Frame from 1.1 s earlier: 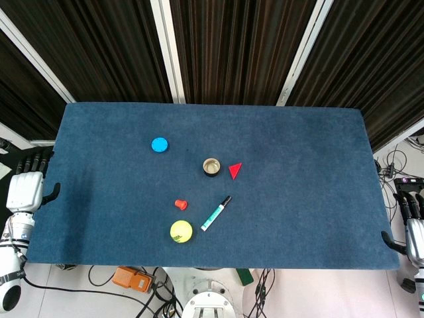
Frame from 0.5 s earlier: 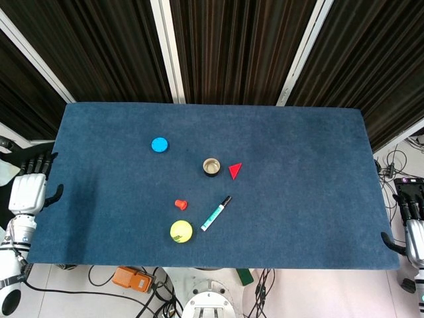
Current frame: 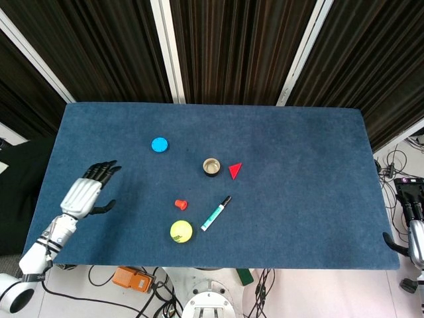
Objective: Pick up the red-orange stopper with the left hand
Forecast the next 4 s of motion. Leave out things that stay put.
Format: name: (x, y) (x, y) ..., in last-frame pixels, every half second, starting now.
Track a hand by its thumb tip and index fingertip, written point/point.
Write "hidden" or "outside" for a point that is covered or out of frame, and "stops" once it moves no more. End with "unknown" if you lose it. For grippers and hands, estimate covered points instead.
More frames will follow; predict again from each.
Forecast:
red-orange stopper: (181, 205) (181, 205) (181, 205) (181, 205) (180, 206) (178, 206) (178, 202) (172, 181) (164, 174)
left robot hand: (114, 201)/(121, 168) (153, 210)/(165, 186) (169, 215)/(181, 195) (175, 214)/(185, 199) (178, 211)/(184, 201) (176, 211)/(182, 201) (176, 208)/(182, 197) (169, 187)/(175, 175) (162, 181)/(167, 168)

